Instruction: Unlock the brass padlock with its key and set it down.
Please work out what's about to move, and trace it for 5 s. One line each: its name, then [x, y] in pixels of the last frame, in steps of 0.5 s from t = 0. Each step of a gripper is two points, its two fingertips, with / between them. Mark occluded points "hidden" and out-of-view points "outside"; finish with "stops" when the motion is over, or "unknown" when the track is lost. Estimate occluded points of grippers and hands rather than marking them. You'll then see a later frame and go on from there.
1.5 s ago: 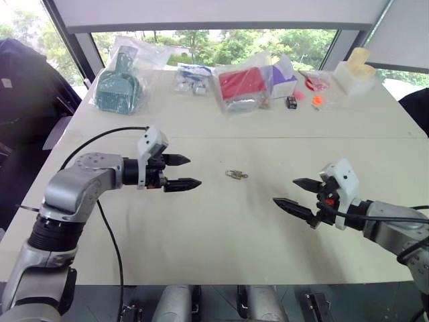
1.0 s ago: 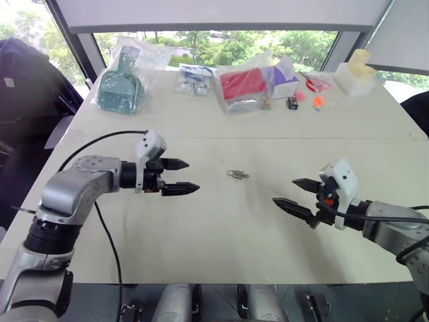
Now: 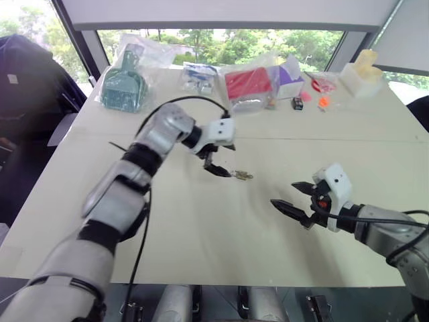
brass padlock: [239, 175] [238, 177] [236, 179] [234, 179] [252, 149] [259, 140] [259, 140] [256, 133] [253, 124] [274, 118] [260, 121]
small metal key: [249, 176] [247, 179] [245, 181] [243, 182] [259, 150] [270, 138] [270, 139] [267, 131] [264, 121] [285, 118] [271, 121]
left gripper: [236, 150]/[232, 176] [237, 159]/[234, 180] [238, 169]/[237, 183] [238, 176]/[237, 185] [256, 146]/[255, 153] [264, 135]/[266, 145] [264, 135]/[266, 145] [263, 127]/[264, 138] [261, 117]/[259, 129] [280, 108]/[277, 124] [266, 113]/[264, 127]
right gripper: [291, 184]/[270, 200] [293, 188]/[270, 202] [294, 192]/[269, 203] [295, 194]/[268, 203] [283, 160]/[262, 163] [281, 141]/[266, 142] [270, 138]/[267, 137] [268, 132]/[265, 129] [265, 125]/[262, 119] [274, 135]/[273, 128] [280, 137]/[278, 130]

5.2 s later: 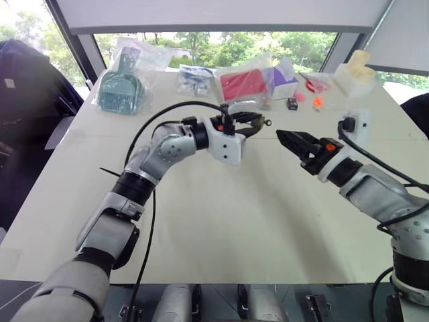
brass padlock: [255, 123] [257, 125] [258, 128] [255, 122] [253, 116] [250, 112] [250, 118] [256, 127] [258, 128] [257, 131] [266, 128]
small metal key: [267, 123] [268, 125] [269, 128] [266, 123] [263, 117] [259, 112] [260, 118] [267, 129] [269, 127] hidden hidden
left gripper: [262, 115]/[260, 129] [264, 118]/[262, 131] [266, 121]/[263, 134] [263, 114]/[260, 129] [259, 108]/[257, 122] [256, 102]/[253, 117] [256, 110]/[253, 124] [263, 120]/[260, 134] [267, 121]/[262, 135] [269, 125]/[262, 141] [238, 120]/[244, 143]
right gripper: [280, 138]/[276, 130] [274, 134]/[271, 128] [269, 131]/[266, 127] [265, 126]/[263, 121] [262, 120]/[260, 115] [259, 115]/[257, 110] [261, 116]/[259, 109] [272, 124]/[264, 120] [271, 132]/[260, 133] [263, 134]/[257, 133] [268, 133]/[263, 131]

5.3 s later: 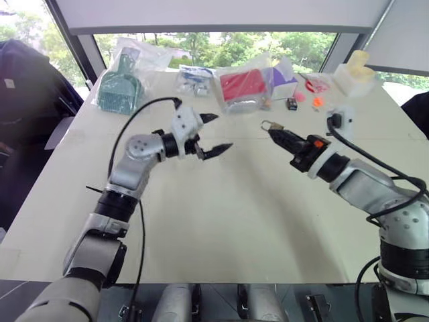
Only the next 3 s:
brass padlock: [272, 126] [267, 127] [261, 125] [257, 132] [255, 144] [255, 177] [255, 188]
left gripper: [219, 116]/[233, 144] [238, 99]/[255, 123] [243, 104]/[255, 131] [242, 97]/[258, 122] [234, 110]/[249, 135] [215, 166]/[224, 191] [212, 170]/[223, 195]
right gripper: [271, 133]/[267, 130] [268, 134]/[263, 132] [261, 132]/[256, 131] [257, 138]/[252, 138] [255, 149]/[250, 149] [257, 182]/[255, 179] [257, 192]/[254, 188]

